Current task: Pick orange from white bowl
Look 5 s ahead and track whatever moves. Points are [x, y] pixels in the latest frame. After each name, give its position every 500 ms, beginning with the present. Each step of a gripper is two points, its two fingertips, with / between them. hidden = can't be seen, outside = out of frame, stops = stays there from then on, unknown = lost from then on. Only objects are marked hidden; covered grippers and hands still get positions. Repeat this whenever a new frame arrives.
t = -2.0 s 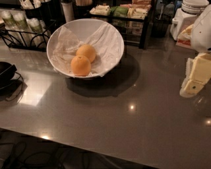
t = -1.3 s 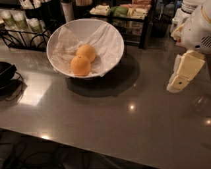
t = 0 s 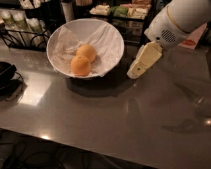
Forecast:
robot gripper: [131, 75]/[146, 33] [129, 76]/[145, 34] [112, 74]/[133, 37] [105, 72]/[129, 38] [93, 68]/[121, 38] [80, 62]/[112, 36] [76, 60]/[109, 35] [68, 61]/[103, 38] [61, 61]/[97, 42] [58, 60]/[95, 43] [58, 58]/[94, 43]

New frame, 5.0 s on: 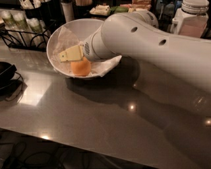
orange: [81, 66] [81, 66] [81, 66] [81, 66] [81, 66] [81, 66] [81, 66] [81, 66] [80, 66] [86, 65] [98, 60]
robot gripper: [58, 58]/[94, 43] [61, 58]/[93, 44] [70, 58]/[88, 47] [71, 61]/[87, 50] [66, 64]/[90, 51] [66, 67]/[90, 55] [67, 68]/[90, 57] [69, 69]/[89, 59] [70, 69]/[88, 59] [75, 67]/[94, 58] [86, 61]/[106, 54]

